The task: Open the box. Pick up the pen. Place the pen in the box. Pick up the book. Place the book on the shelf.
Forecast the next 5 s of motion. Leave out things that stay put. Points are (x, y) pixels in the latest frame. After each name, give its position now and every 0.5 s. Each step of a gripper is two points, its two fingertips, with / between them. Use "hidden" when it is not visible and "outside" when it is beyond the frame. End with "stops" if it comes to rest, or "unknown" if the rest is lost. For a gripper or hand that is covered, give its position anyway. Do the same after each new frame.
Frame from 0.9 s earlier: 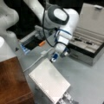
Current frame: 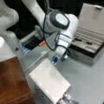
white spiral notebook: (50, 80) (50, 80) (50, 80) (50, 80) (50, 80) (51, 78) (52, 74) (55, 68) (52, 52) (45, 44) (35, 38)
gripper: (53, 65)/(51, 66) (52, 67)/(50, 69) (51, 68)/(49, 69) (49, 68)/(49, 69) (49, 69)/(49, 69) (49, 66)/(49, 66) (51, 63)/(51, 63) (55, 55)/(54, 55) (55, 41)/(54, 42) (48, 31)/(48, 31) (42, 25)/(41, 26)

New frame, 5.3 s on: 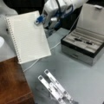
white spiral notebook: (29, 37) (15, 42) (6, 51) (1, 59) (0, 65) (0, 67) stops
gripper: (35, 24)/(35, 24) (21, 28)/(21, 28) (11, 37)/(12, 37) (3, 45)/(3, 45) outside outside (3, 47)/(7, 48) (23, 34)/(25, 37) (33, 32)/(35, 34) (46, 39)/(50, 37) (51, 43)/(57, 37)

